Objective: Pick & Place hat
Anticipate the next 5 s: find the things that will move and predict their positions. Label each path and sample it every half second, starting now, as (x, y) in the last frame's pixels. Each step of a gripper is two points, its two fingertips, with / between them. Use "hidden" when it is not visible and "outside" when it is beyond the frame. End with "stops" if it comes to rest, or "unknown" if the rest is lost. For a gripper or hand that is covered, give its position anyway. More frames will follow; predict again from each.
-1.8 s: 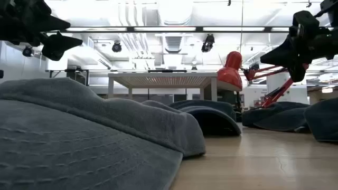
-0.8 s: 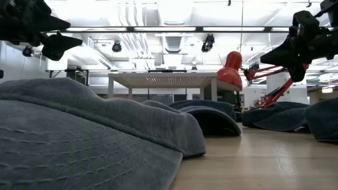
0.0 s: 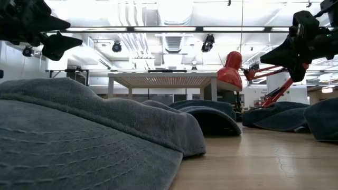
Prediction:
dark blue baseball cap: (281, 117) (281, 117) (281, 117) (281, 117) (281, 117) (281, 117) (281, 117) (282, 119) (283, 120) (286, 113) (285, 78)
robot's right gripper: (261, 59)/(261, 61) (260, 59)/(261, 60) (261, 39)/(261, 41) (277, 55)/(277, 56) (285, 64)/(287, 65) (291, 78)/(304, 81) (296, 96)/(316, 95) (293, 121)/(315, 121) (299, 124)/(314, 124) (304, 124)/(307, 124) (286, 99)/(287, 99)

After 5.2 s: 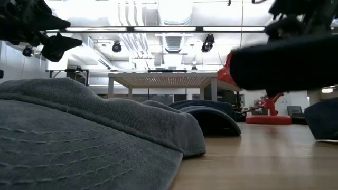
dark blue baseball cap: (285, 64) (252, 8) (227, 11) (195, 12) (184, 34) (187, 52) (191, 62) (192, 64) (191, 65) stops
robot's right gripper: (284, 81)/(284, 81) (239, 19)/(239, 19) (210, 25)/(210, 25) (199, 24)/(199, 24) (198, 44)/(198, 44) (202, 59)/(203, 59) (205, 64)/(205, 64) (208, 67)/(208, 67) (206, 68)/(210, 69) (203, 67)/(210, 69) (201, 67)/(211, 69)

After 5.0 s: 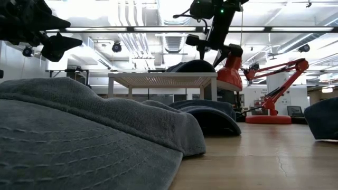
robot's right gripper: (201, 67)/(211, 69) (195, 56)/(205, 59) (196, 42)/(206, 47) (225, 29)/(236, 37) (275, 13)/(287, 22) outside outside outside outside outside outside

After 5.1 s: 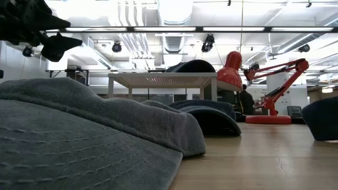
dark blue baseball cap: (325, 119) (322, 118) (319, 113) (308, 80) (296, 25) hidden hidden hidden (183, 17) (178, 34) (187, 45)
robot's right gripper: outside outside outside outside outside outside outside outside (200, 4)/(200, 4) (191, 24)/(191, 24) (199, 34)/(199, 34)

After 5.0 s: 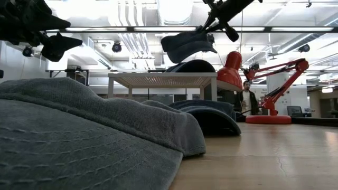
dark blue baseball cap: (188, 45) (189, 52) (189, 59) (189, 60) stops
robot's right gripper: (199, 34)/(199, 34) (200, 43)/(200, 43) (201, 50)/(201, 50) (201, 52)/(201, 52) (200, 51)/(202, 53) (201, 42)/(206, 48) (204, 25)/(208, 31) (191, 32)/(194, 35) (196, 50)/(199, 51) (202, 48)/(205, 49) (204, 26)/(206, 28)

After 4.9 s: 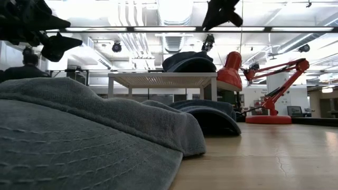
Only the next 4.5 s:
dark blue baseball cap: (205, 118) (205, 118) (205, 118) (205, 118) (205, 118) (205, 118) (205, 118) (205, 118) (211, 115) (212, 91)
robot's right gripper: (202, 29)/(205, 31) (229, 26)/(233, 29) (248, 31)/(260, 38) (236, 53)/(258, 63) (227, 76)/(250, 88) (220, 84)/(241, 96) (216, 92)/(236, 103) (212, 115)/(233, 125) (219, 122)/(229, 127) (219, 107)/(220, 107)

